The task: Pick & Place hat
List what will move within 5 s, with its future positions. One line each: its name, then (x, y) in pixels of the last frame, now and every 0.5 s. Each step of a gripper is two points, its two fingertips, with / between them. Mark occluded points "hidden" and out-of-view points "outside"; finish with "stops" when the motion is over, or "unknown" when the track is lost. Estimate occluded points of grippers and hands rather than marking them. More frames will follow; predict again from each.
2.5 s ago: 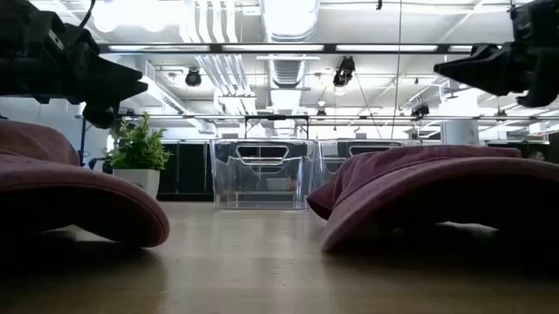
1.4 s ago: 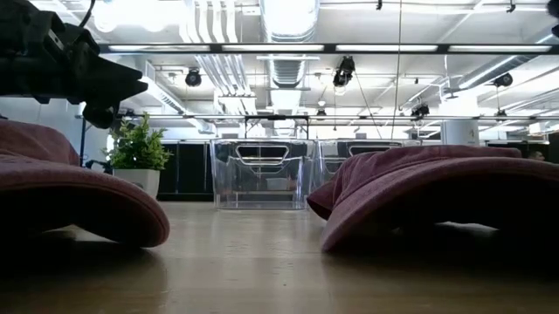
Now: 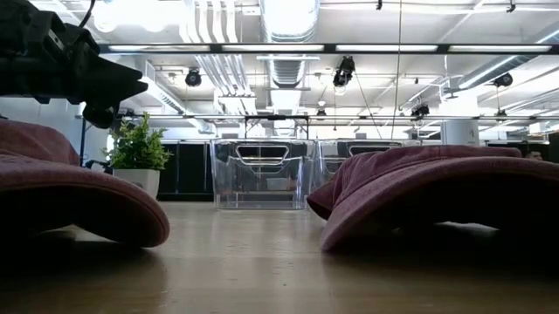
maroon baseball cap: (454, 197) (454, 197) (454, 197) (454, 197) (454, 197) (454, 197) (454, 197) (457, 196) (441, 197) (436, 197) (415, 199)
robot's left gripper: (147, 106)/(143, 98) (146, 107)/(145, 93) (147, 97)/(147, 83) (128, 76)/(125, 63) (131, 65)/(129, 59) (151, 69)/(147, 63) (258, 110)/(256, 109) (320, 214)/(318, 217) (409, 92)/(408, 89) (352, 121)/(352, 124) (317, 189)/(315, 191)
robot's right gripper: outside outside outside outside outside outside outside outside outside outside (511, 107)/outside

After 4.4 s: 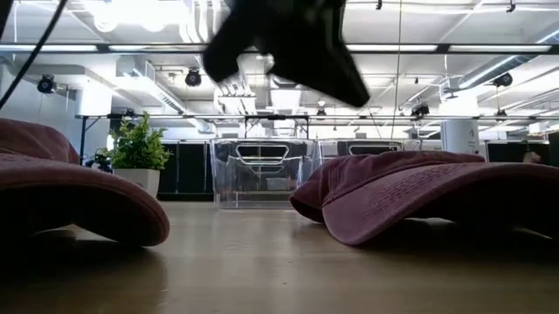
maroon baseball cap: (437, 197) (433, 199) (341, 199) (316, 124) (280, 63) (230, 27) (203, 11) (189, 3) (183, 3) (164, 3) (144, 2)
robot's left gripper: (360, 103)/(359, 105) (327, 179)/(326, 181) (300, 172)/(295, 173) (283, 69)/(279, 66) outside outside outside outside (129, 2)/outside outside outside
robot's right gripper: outside (519, 124)/outside (446, 131)/(487, 170) (457, 62)/(457, 64) (403, 0)/outside outside outside outside outside outside outside

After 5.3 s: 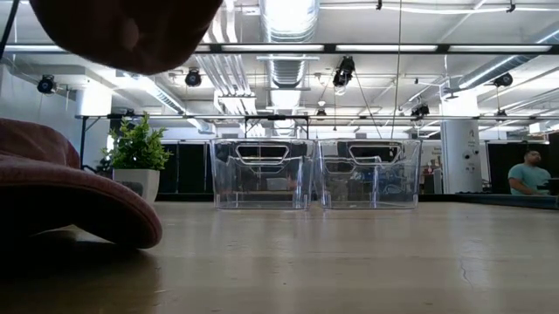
maroon baseball cap: (133, 2) (137, 0) (133, 0) (122, 0) (109, 1) (102, 2) (100, 3) (107, 7) (117, 3) (110, 25) (103, 46)
robot's left gripper: outside outside outside outside outside outside outside outside outside outside (132, 43)/outside

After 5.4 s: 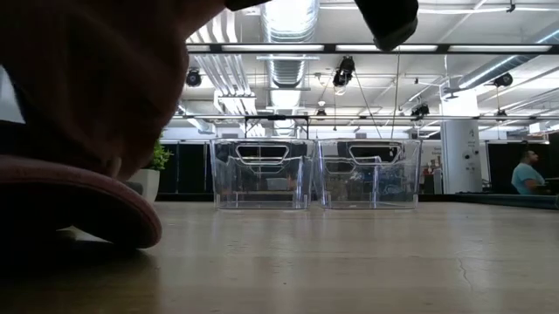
maroon baseball cap: (98, 63) (144, 85) (180, 85) (218, 96) (258, 109) (332, 150) (342, 158) (351, 166) (351, 166) (355, 169) (360, 201)
robot's left gripper: (163, 122)/(165, 86) (201, 135)/(209, 109) (218, 151)/(229, 127) (224, 140)/(236, 113) (253, 187)/(272, 162) (288, 217)/(312, 198) (318, 186)/(344, 161) (224, 127)/(224, 94) (207, 183)/(209, 175) (217, 210)/(227, 201) (222, 226)/(233, 222)
robot's right gripper: (227, 7)/outside (265, 58)/(255, 43) (267, 57)/(253, 35) (338, 107)/(314, 83) (395, 138)/(361, 116) (512, 148)/(464, 131) outside/(538, 6) outside outside/(269, 10) (245, 81)/(258, 99) (395, 189)/(390, 192)

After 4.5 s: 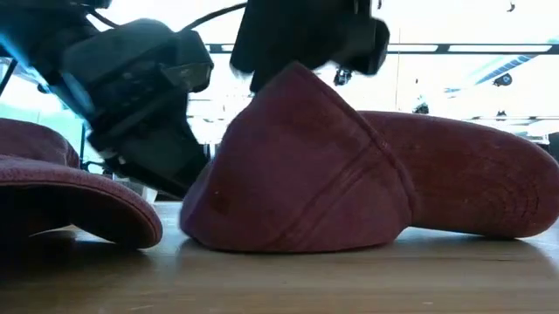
maroon baseball cap: (355, 169) (360, 201) (356, 194) (355, 190) (354, 187) (356, 188) (356, 188) (365, 188) (370, 193) (349, 200) (299, 196)
maroon baseball cap: (44, 185) (44, 185) (44, 185) (44, 185) (44, 185) (44, 185) (44, 185) (44, 185) (44, 185) (44, 185) (26, 192)
robot's left gripper: (217, 210)/(227, 201) (222, 226)/(233, 222) (240, 191)/(251, 177) (273, 167)/(283, 156) (293, 222)/(307, 224) (302, 179)/(319, 179) (303, 176)/(318, 179) (325, 178)/(339, 173) (325, 182)/(341, 184) (324, 229)/(342, 235) (202, 209)/(184, 215)
robot's right gripper: (245, 81)/(258, 99) (395, 189)/(390, 192) (389, 51)/(380, 66) (483, 85)/(448, 88) (474, 93)/(446, 97) (464, 74)/(429, 79) (434, 83)/(397, 82) (450, 83)/(412, 83) (463, 92)/(425, 90) (448, 46)/(422, 50) (360, 106)/(363, 114)

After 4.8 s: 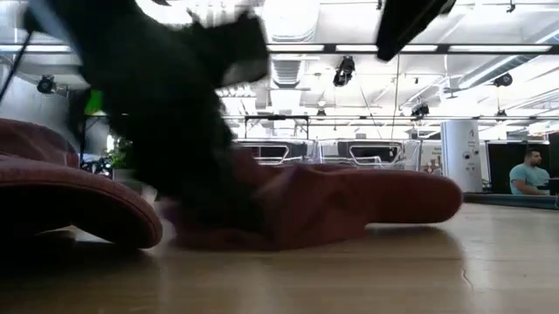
maroon baseball cap: (307, 204) (286, 185) (310, 194) (334, 202) (335, 204) (334, 201) (311, 194) (283, 185) (255, 176) (236, 169) (234, 166)
maroon baseball cap: (44, 185) (0, 202) (0, 202) (0, 202) (0, 202) (0, 202) hidden hidden hidden hidden hidden
robot's left gripper: (245, 240)/(244, 255) (176, 120)/(157, 96) (249, 194)/(258, 183) (309, 237)/(329, 240) (272, 174)/(281, 172) (212, 209)/(206, 221) (191, 238)/(182, 247) (105, 237)/(54, 251) (95, 243)/(35, 262) (85, 246)/(19, 265) (82, 250)/(21, 271)
robot's right gripper: (384, 52)/(385, 62) (383, 211)/(380, 209) (405, 247)/(403, 245) (406, 249)/(404, 247) (410, 246)/(408, 244) (403, 170)/(399, 172) (319, 25)/(319, 33) (218, 58)/(221, 66) (167, 76)/(171, 83) (167, 181)/(170, 183) (233, 228)/(235, 227)

